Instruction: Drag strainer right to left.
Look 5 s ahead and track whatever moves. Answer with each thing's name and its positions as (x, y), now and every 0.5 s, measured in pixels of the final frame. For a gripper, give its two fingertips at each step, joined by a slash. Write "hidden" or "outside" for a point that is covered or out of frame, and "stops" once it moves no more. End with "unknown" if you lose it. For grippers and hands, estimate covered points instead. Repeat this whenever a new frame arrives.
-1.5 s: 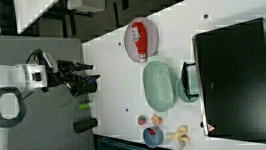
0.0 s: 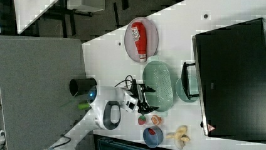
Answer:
green oval strainer: (158, 86) (158, 86) (155, 86) (149, 86) (142, 86) (133, 89) (124, 91) (119, 89) (116, 89) (113, 89) (110, 88)
robot gripper: (156, 91)/(159, 108) (158, 76)/(162, 93) (156, 80)/(159, 95) (149, 80)/(151, 95) (143, 80)/(144, 94) (133, 83)/(134, 98) (124, 86)/(125, 99) (118, 83)/(118, 97) (114, 84)/(115, 98) (111, 85)/(111, 99) (107, 86)/(108, 99)

